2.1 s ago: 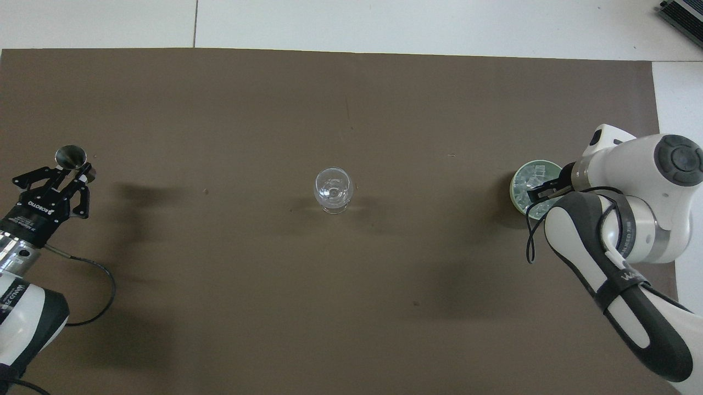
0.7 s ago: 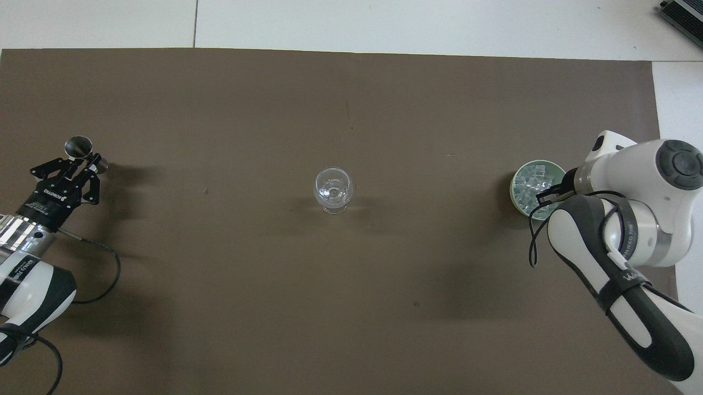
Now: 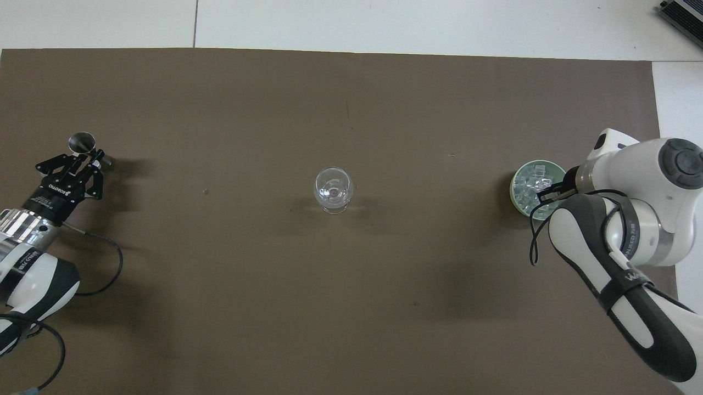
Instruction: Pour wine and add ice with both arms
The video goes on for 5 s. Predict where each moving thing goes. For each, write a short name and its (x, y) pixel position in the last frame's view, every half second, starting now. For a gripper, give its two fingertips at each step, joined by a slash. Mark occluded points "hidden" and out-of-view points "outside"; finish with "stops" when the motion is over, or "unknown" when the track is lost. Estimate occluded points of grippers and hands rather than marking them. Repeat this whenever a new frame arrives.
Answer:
robot's left gripper: (92, 146)/(100, 150) (92, 144)/(101, 149) (92, 145)/(101, 149) (90, 146)/(99, 150) (90, 146)/(99, 150) (89, 145)/(97, 149) (85, 146)/(94, 150) (83, 147)/(98, 154) (81, 146)/(98, 153) (73, 144)/(99, 154) (64, 142)/(102, 158)
robot's right gripper: (551, 190)/(544, 193) (565, 180)/(537, 188) (561, 180)/(534, 185) (554, 182)/(537, 185) (550, 183)/(540, 184) (559, 174)/(548, 175) (556, 171)/(544, 171) (544, 179)/(531, 178) (483, 189)/(469, 186) (430, 192)/(417, 188) (380, 189)/(368, 183)

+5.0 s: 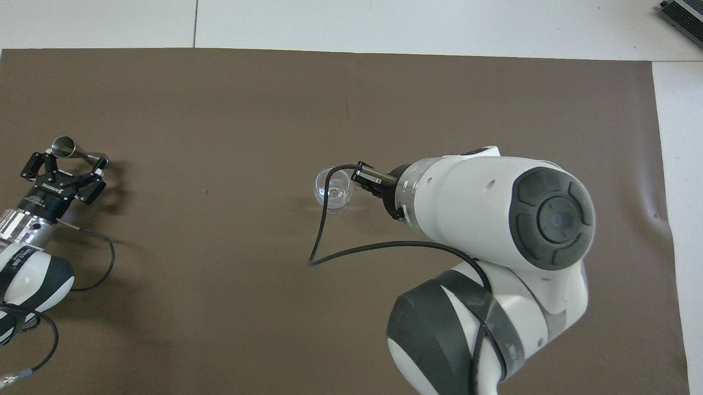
robot's left gripper: (64, 142)/(102, 158) (58, 137)/(96, 153) (50, 134)/(89, 149) (42, 134)/(83, 149) (40, 116)/(86, 135) (54, 95)/(98, 134) (82, 98)/(102, 145) (97, 123)/(76, 164) (90, 154)/(37, 179) (77, 173)/(13, 189) (74, 165)/(7, 180)
robot's right gripper: (383, 190)/(371, 184) (350, 179)/(338, 173) (341, 179)/(329, 175) (336, 181)/(325, 176) (335, 183)/(324, 179) (346, 186)/(315, 175) (367, 174)/(322, 159) (440, 159)/(391, 142) (529, 153)/(477, 137) (589, 159)/(534, 144) (656, 168)/(596, 155)

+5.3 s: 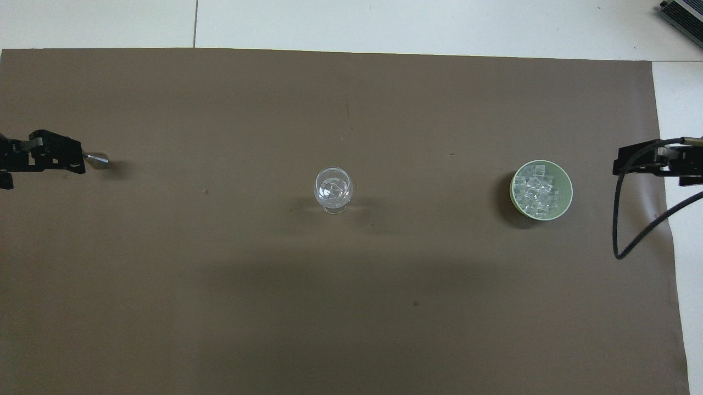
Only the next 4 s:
robot's left gripper: (78, 166)/(11, 181) (81, 167)/(13, 181) (87, 169)/(20, 182) (85, 174)/(14, 187) (91, 180)/(22, 193) (97, 182)/(30, 195) (94, 182)/(27, 195) (66, 186)/outside (69, 187)/(2, 185)
robot's right gripper: (683, 177)/(620, 168) (688, 192)/(625, 182) (697, 199)/(633, 191) (699, 202)/(634, 195) (697, 202)/(632, 195) (696, 202)/(631, 195) (694, 202)/(629, 195) stops

